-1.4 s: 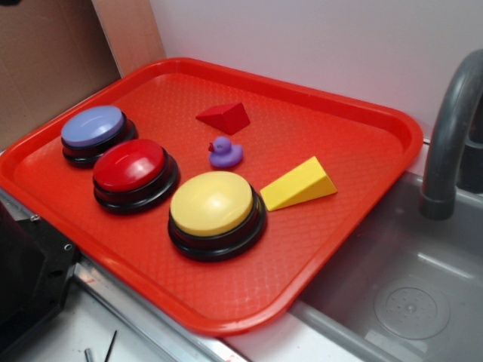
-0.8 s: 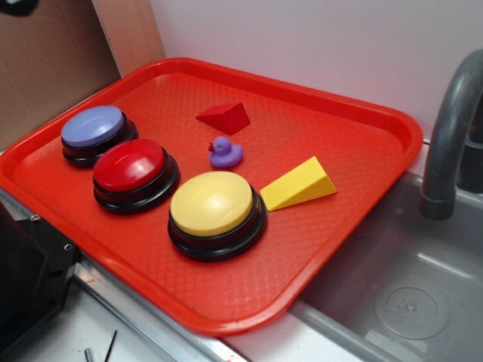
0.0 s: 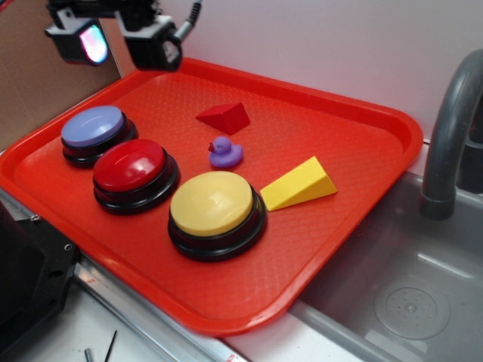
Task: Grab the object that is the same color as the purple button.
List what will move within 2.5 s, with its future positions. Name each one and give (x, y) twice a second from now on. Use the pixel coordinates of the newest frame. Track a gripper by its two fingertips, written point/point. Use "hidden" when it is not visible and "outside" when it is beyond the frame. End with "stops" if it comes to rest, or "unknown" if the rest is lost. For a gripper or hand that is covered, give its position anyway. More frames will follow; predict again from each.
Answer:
purple rubber duck: (225, 153) (225, 153) (225, 153) (225, 153) (221, 133) (207, 82)
robot's right gripper: (99, 61)/(158, 64) (158, 102)/(214, 104) (187, 132)/(241, 138) (202, 155)/(253, 166) (213, 156)/(248, 163) (194, 103)/(231, 102)

